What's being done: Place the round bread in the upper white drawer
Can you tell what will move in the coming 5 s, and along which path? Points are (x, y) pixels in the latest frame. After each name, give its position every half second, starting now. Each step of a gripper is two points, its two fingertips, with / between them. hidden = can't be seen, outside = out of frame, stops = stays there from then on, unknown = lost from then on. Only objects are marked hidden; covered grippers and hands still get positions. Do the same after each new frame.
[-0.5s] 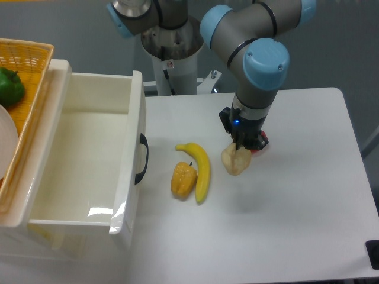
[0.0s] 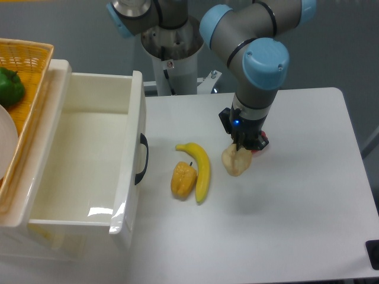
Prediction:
round bread roll: (236, 160) (232, 158) (227, 156) (219, 154) (194, 148) (165, 141) (134, 132) (113, 130) (99, 130) (90, 129) (82, 121)
gripper: (238, 147)/(235, 145) (236, 146)/(233, 144) (229, 141)/(226, 139) (219, 142)/(215, 140) (199, 133)/(195, 131) (161, 128)/(156, 127) (134, 118)/(128, 115) (109, 116)/(103, 113) (101, 119)/(95, 115) (108, 128)/(83, 112) (109, 128)/(74, 106)

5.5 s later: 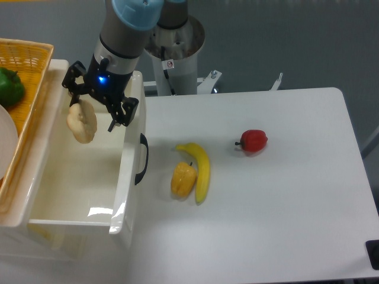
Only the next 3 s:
round bread roll: (82, 121) (82, 120) (82, 117) (103, 118) (118, 120) stops
gripper: (109, 128)/(74, 106) (109, 127)/(74, 105) (109, 126)/(74, 104) (111, 127)/(76, 104) (131, 129)/(95, 109) (172, 128)/(136, 112) (213, 132)/(179, 118)

